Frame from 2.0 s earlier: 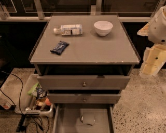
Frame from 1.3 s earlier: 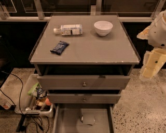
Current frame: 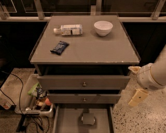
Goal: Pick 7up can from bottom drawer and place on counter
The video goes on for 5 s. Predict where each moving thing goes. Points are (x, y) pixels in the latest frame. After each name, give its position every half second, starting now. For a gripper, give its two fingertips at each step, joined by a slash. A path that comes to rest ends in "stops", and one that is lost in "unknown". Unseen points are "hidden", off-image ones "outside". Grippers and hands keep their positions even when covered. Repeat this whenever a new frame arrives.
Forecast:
robot gripper: (128, 68)/(130, 105) (125, 70)/(127, 107) (116, 80)/(117, 116) (108, 90)/(109, 123) (105, 94)/(106, 127) (102, 101)/(101, 130) (101, 105)/(97, 132) (99, 106)/(95, 131) (98, 104)/(94, 128) (96, 106)/(93, 129) (95, 107)/(93, 129)

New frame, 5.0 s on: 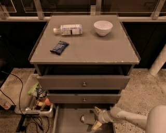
7up can: (88, 120) (88, 120) (88, 120) (88, 120) (88, 120) (87, 121) (86, 121) (88, 122) (89, 123) (95, 125) (100, 125)
robot gripper: (95, 107)/(93, 129) (94, 108)/(92, 130) (93, 110)/(91, 131) (91, 112)/(88, 132) (90, 113)/(87, 130) (88, 116)/(86, 127) (88, 117)/(86, 126) (89, 117)/(88, 127) (91, 118)/(89, 128) (96, 120)/(94, 130) (102, 120)/(100, 131)

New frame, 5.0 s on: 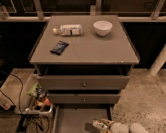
7up can: (100, 125) (103, 120) (106, 115) (106, 112) (106, 109) (106, 104) (103, 95) (109, 86) (109, 82) (109, 65) (106, 51)
robot gripper: (102, 120)/(100, 131) (105, 115)/(103, 127) (107, 109)/(107, 122) (107, 106)/(107, 119) (106, 102)/(107, 116) (105, 96)/(107, 111) (103, 87)/(105, 103) (109, 78)/(111, 95) (109, 74)/(111, 91) (109, 56)/(110, 74) (106, 43)/(107, 60)

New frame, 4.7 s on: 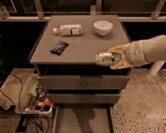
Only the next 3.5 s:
7up can: (108, 59) (105, 48) (103, 44) (103, 43) (103, 43) (102, 42) stops
robot gripper: (109, 50)/(110, 68) (105, 40)/(106, 56) (104, 36)/(103, 51) (104, 37)/(102, 50) (106, 37)/(103, 49) (104, 36)/(101, 48) stops

